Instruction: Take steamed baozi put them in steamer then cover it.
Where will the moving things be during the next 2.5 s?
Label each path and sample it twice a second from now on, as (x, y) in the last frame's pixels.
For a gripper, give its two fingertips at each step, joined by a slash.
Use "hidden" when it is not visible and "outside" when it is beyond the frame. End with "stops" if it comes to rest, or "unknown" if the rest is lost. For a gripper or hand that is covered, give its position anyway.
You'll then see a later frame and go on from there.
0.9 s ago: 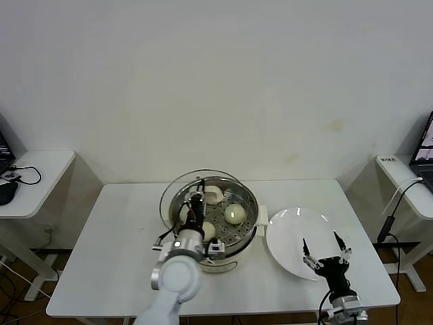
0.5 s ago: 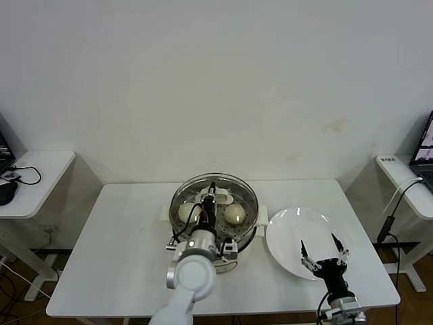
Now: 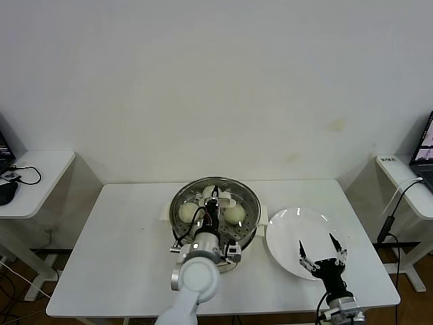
robot's left gripper: (217, 186)/(217, 188) (215, 186)/(215, 188) (214, 184)/(215, 189) (214, 181)/(217, 199) (184, 195)/(201, 216) (128, 233)/(162, 241)
robot's right gripper: (330, 234)/(301, 240) (330, 235)/(301, 241) (329, 235)/(300, 242) (329, 236)/(300, 243) (326, 241)/(297, 248) (318, 257)/(290, 266)

